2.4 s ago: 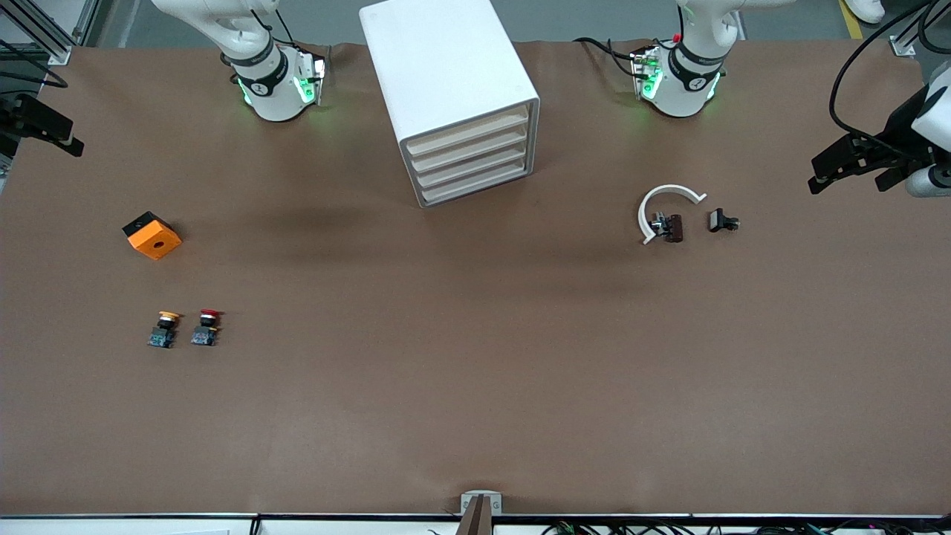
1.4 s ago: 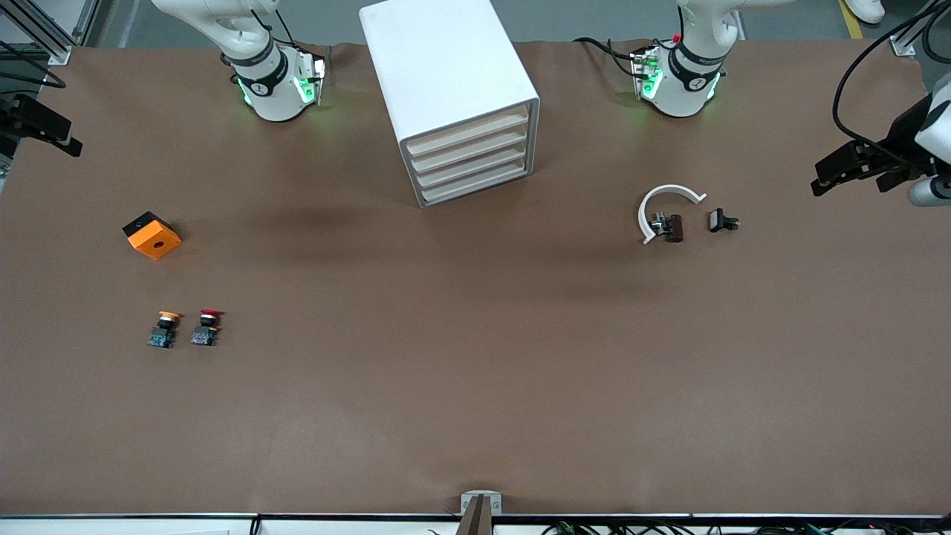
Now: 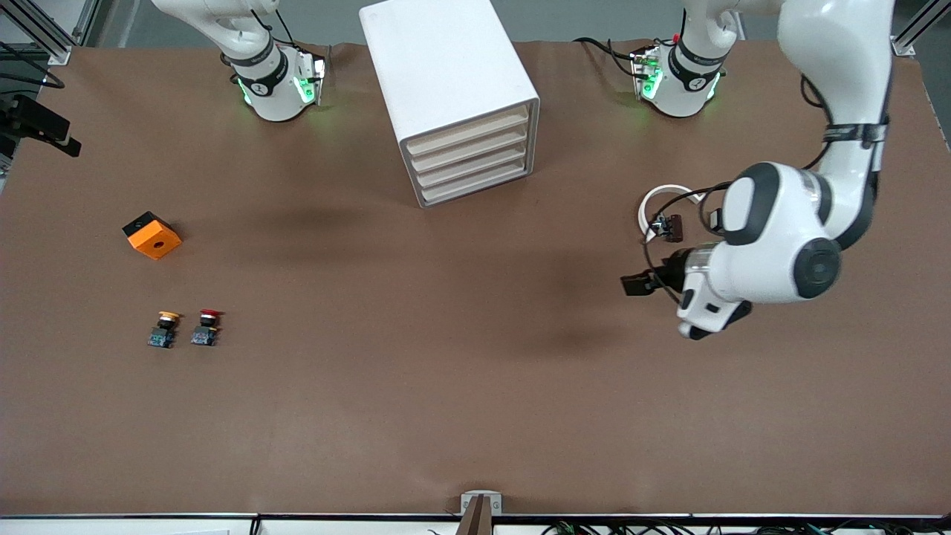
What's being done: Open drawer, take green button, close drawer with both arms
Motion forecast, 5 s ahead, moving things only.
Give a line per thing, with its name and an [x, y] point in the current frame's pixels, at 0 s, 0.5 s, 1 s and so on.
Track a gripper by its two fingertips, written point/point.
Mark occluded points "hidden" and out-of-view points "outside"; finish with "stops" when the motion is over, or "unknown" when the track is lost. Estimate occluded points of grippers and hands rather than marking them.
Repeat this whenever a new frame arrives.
white drawer: [461, 134] [461, 134] [461, 134] [461, 134] [461, 134] [461, 134] [461, 134] [461, 134] [461, 134] [464, 141] [470, 156]
robot's left gripper: [625, 282]/[663, 264] [571, 281]/[601, 250] [541, 265]/[559, 228] [528, 238]/[537, 204] [515, 208]/[520, 178] [510, 179]/[514, 158] [510, 166]/[513, 150] [510, 148]/[512, 137] [510, 144]/[511, 141] [515, 155]/[515, 152] [521, 173]/[522, 169]
robot's right gripper: [16, 150]/[77, 151] [16, 150]/[77, 151] [16, 150]/[77, 151] [15, 150]/[77, 151] [15, 150]/[76, 151] [12, 150]/[73, 152] [14, 155]/[75, 158] [51, 204]/[106, 207] [41, 212]/[94, 218] [69, 215]/[118, 230] [164, 220]/[208, 242]

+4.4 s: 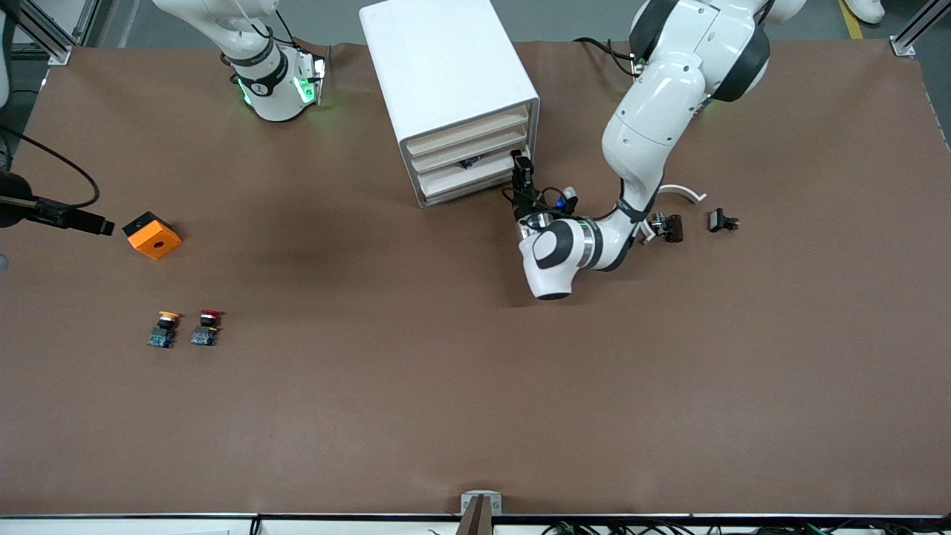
white drawer: [464, 140] [470, 155] [475, 167] [481, 179] stops
green button: [473, 156] [480, 169] [485, 182] [491, 194] [493, 199] [493, 199] [493, 199] [493, 199] [492, 206] [490, 213] [482, 225]
robot's left gripper: [514, 152]/[514, 150] [521, 172]/[522, 168] [527, 194]/[528, 190] [531, 204]/[532, 199] [531, 208]/[533, 199] [531, 230]/[540, 203] [536, 254]/[557, 220] [560, 285]/[587, 255] [570, 320]/[599, 294] [569, 340]/[600, 317] [564, 353]/[596, 332]
robot's right gripper: [61, 215]/[111, 229] [152, 218]/[196, 239] [300, 215]/[337, 244] [400, 208]/[429, 240] [438, 199]/[467, 228] [457, 198]/[486, 225] [467, 200]/[494, 227] [470, 200]/[497, 226] [477, 206]/[493, 221] [480, 209]/[492, 220] [462, 227]/[476, 239]

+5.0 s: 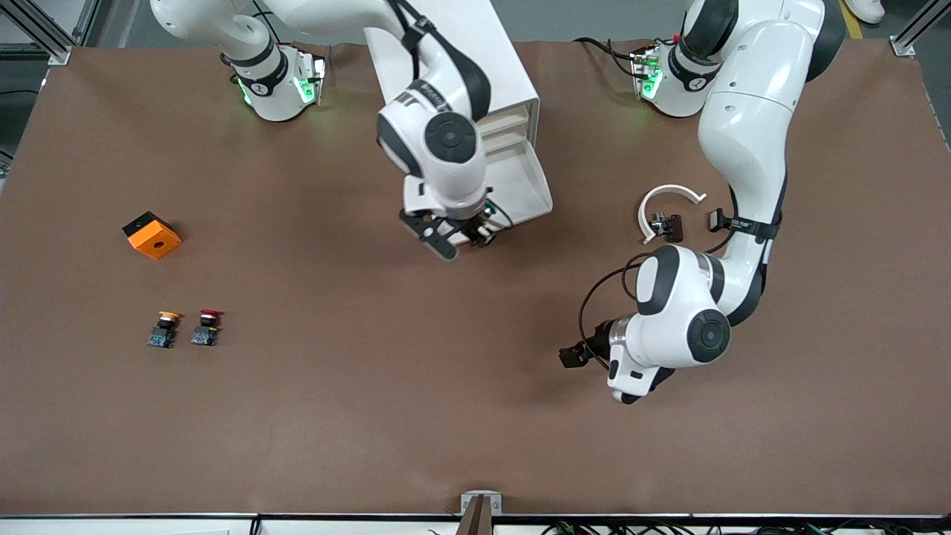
white drawer: [483, 184] [483, 184] [483, 184] [483, 184] [483, 184] [474, 164] [465, 143] [461, 134] stops
green button: [480, 226] [363, 278] [275, 309] [250, 333] stops
robot's left gripper: [563, 353]/[595, 332] [545, 333]/[580, 314] [517, 289]/[551, 272] [496, 265]/[531, 249] [484, 247]/[519, 232] [470, 227]/[505, 213] [460, 210]/[494, 196] [453, 202]/[486, 186] [449, 198]/[480, 179] [448, 196]/[477, 175] [448, 206]/[478, 184]
robot's right gripper: [460, 229]/[474, 240] [354, 289]/[371, 297] [261, 327]/[279, 333] [237, 350]/[254, 353] [233, 350]/[250, 353] [235, 346]/[251, 349] [238, 344]/[254, 347] [224, 344]/[259, 351] [189, 321]/[232, 327] [119, 278]/[170, 281] [66, 251]/[123, 256]

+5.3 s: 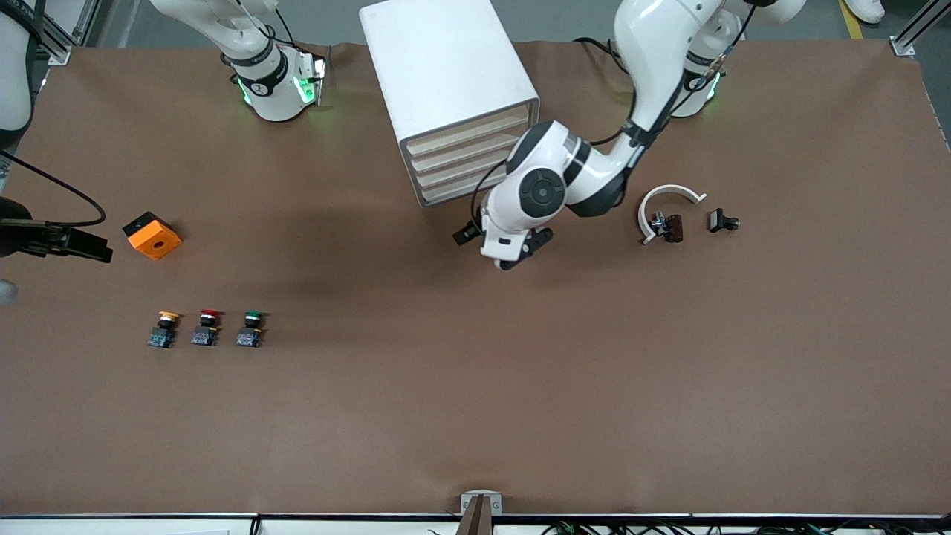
robot's left gripper: [463, 235]/[495, 213] [521, 279]/[556, 258] [627, 292]/[669, 279] [718, 272]/[765, 267] [776, 245]/[827, 245] [791, 232]/[842, 231] [802, 236]/[857, 235] [798, 238]/[856, 239] [792, 236]/[852, 238] [804, 219]/[866, 222] [807, 210]/[870, 211]
robot's right gripper: [48, 251]/[107, 256] [32, 232]/[94, 239] [1, 178]/[62, 187] [18, 150]/[75, 157] [23, 144]/[82, 150] [15, 148]/[75, 155] stops

